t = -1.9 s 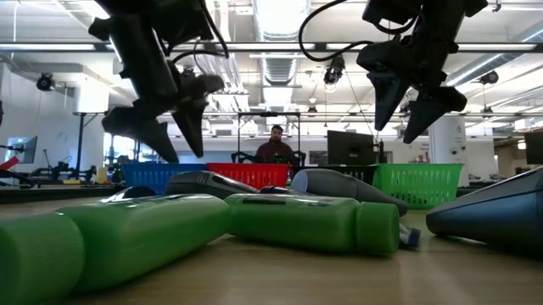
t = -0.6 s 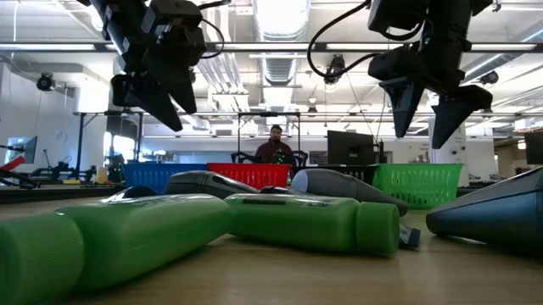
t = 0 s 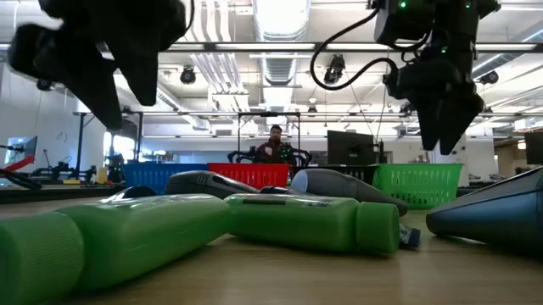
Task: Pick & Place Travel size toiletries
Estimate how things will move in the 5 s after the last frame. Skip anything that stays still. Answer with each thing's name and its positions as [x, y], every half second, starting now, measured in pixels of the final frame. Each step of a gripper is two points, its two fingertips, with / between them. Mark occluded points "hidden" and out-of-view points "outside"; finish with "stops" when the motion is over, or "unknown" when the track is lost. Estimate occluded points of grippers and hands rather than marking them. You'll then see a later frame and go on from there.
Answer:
green bottle: [106, 244] [106, 244] [106, 245] [118, 230] [149, 194] [180, 157] [194, 157] hidden hidden hidden hidden
robot's left gripper: [121, 128]/[155, 104] [123, 176]/[190, 157] [106, 261]/[204, 254] [96, 283]/[151, 287] [198, 75]/[221, 65] [188, 146]/[203, 143] [195, 167]/[213, 162] [202, 144]/[227, 131] [290, 44]/[299, 3] [347, 92]/[338, 69] [331, 176]/[298, 192]
robot's right gripper: [429, 149]/[444, 154] [463, 158]/[464, 157] [476, 150]/[476, 153] [486, 152]/[489, 156] [480, 149]/[483, 155] [465, 147]/[480, 155] [463, 146]/[482, 155] [463, 146]/[481, 155] [464, 146]/[479, 155] [475, 149]/[487, 157] [482, 155]/[492, 162]

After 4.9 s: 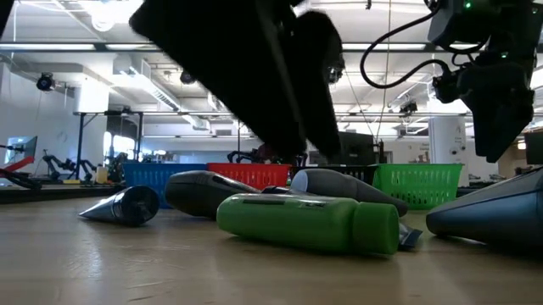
green bottle: [307, 224] [307, 224] [291, 226] [254, 170] [227, 165] [200, 161] [184, 158] hidden hidden hidden hidden
dark blue tube: [333, 217] [335, 216] [339, 209] [341, 209] [331, 214] [322, 219] [316, 222] stops
robot's left gripper: [336, 152]/[303, 156] [325, 210]/[296, 232] [290, 244]/[258, 265] [249, 187]/[240, 187] [204, 80]/[224, 76] [186, 160]/[204, 156] [184, 163]/[211, 158] [248, 95]/[265, 77] [234, 81]/[253, 53] [166, 110]/[153, 98] [124, 172]/[81, 171]
robot's right gripper: [482, 155]/[492, 162] [482, 155]/[492, 162] [482, 156]/[490, 162] [483, 156]/[490, 162] [483, 157]/[488, 162] [484, 157]/[489, 162] [482, 157]/[487, 162] [483, 157]/[487, 162] [488, 156]/[491, 163] [488, 149]/[507, 163] [494, 131]/[535, 157]

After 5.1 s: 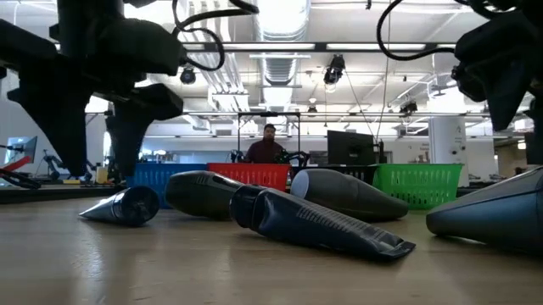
dark blue tube: [123, 206] [121, 206] [111, 207] [109, 206] [149, 148] [240, 136] [252, 150] hidden hidden hidden hidden
robot's left gripper: [131, 175]/[86, 175] [156, 180]/[100, 183] [153, 219]/[93, 228] [139, 220]/[101, 225] [169, 152]/[156, 145] [277, 124]/[288, 112] [256, 150]/[269, 142] [265, 137]/[283, 122] [266, 74]/[239, 55] [297, 138]/[265, 135] [290, 187]/[257, 190]
robot's right gripper: [500, 130]/outside [512, 141]/outside [514, 142]/outside [514, 142]/outside [515, 142]/outside [507, 143]/outside [501, 144]/[537, 166] [503, 144]/[535, 166] [503, 144]/[535, 166] [509, 143]/[541, 166] [517, 142]/outside

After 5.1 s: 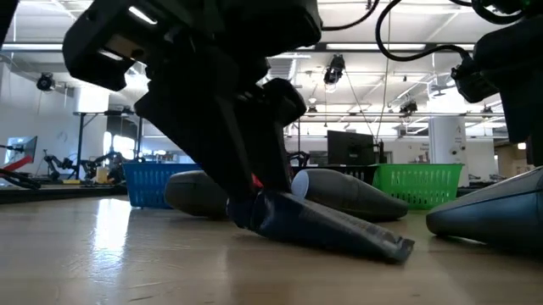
dark blue tube: [315, 224] [311, 224] [311, 223] [311, 223] [295, 132] [256, 106] [238, 151] hidden hidden hidden hidden
robot's left gripper: [288, 195]/[255, 198] [290, 209]/[259, 215] [280, 218]/[260, 222] [278, 219]/[258, 224] [261, 154]/[262, 143] [248, 103]/[264, 93] [229, 166]/[244, 159] [232, 167]/[254, 155] [274, 121]/[285, 109] [222, 136]/[220, 126] [222, 135]/[213, 130]
robot's right gripper: [518, 142]/outside [519, 142]/outside [519, 143]/[541, 166] [523, 148]/outside [517, 148]/[539, 170] [498, 149]/[521, 168] [493, 149]/[516, 168] [492, 149]/[515, 167] [493, 149]/[514, 167] [488, 139]/[510, 164] [486, 139]/[515, 165]

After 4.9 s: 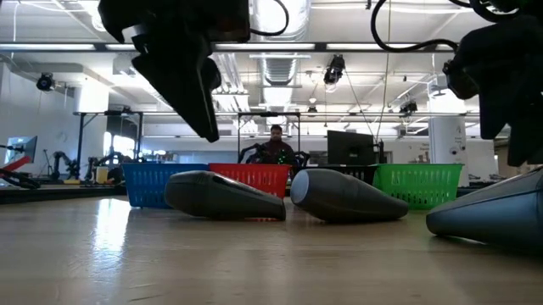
dark gray tapered bottle: [222, 196] [222, 196] [224, 197] [254, 151] [285, 104] [315, 58] [338, 58] [360, 59] [365, 59] [362, 66] [366, 99]
robot's left gripper: [217, 137]/[211, 132] [220, 168]/[196, 173] [225, 201]/[211, 208] [223, 217]/[212, 225] [239, 161]/[237, 158] [309, 74]/[317, 66] [347, 77]/[358, 72] [352, 79]/[364, 73] [353, 78]/[366, 72] [340, 84]/[358, 78] [302, 88]/[318, 89]
robot's right gripper: [487, 139]/[514, 165] [488, 138]/[518, 165] [488, 139]/[518, 165] [489, 140]/[519, 166] [456, 95]/[481, 142] [378, 34]/[397, 94] [373, 33]/[391, 92] [374, 39]/[388, 84] [374, 42]/[381, 67] [373, 47]/[379, 66] [362, 80]/[369, 94]

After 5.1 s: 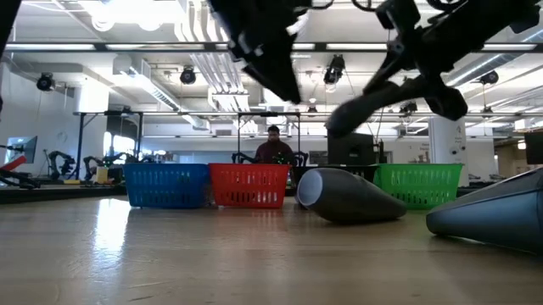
dark gray tapered bottle: [367, 107] [347, 120] [328, 143] hidden hidden hidden hidden hidden hidden hidden hidden
dark gray tapered bottle: hidden hidden hidden hidden hidden hidden hidden [485, 195] [462, 180] hidden hidden
robot's left gripper: [289, 95]/[302, 98] [224, 93]/[235, 91] [186, 83]/[195, 68] [173, 87]/[179, 70] [179, 82]/[185, 63] [178, 83]/[183, 63] [177, 84]/[179, 63] [176, 85]/[179, 65] [172, 96]/[175, 77] [176, 91]/[181, 71] [175, 92]/[182, 70]
robot's right gripper: [366, 93]/[374, 105] [344, 109]/[353, 115] [311, 133]/[322, 133] [291, 147]/[313, 146] [335, 114]/[367, 120] [450, 120]/[498, 125] [506, 195]/outside [502, 234]/outside [412, 150]/[446, 161] [326, 141]/[352, 152] [320, 140]/[354, 153]

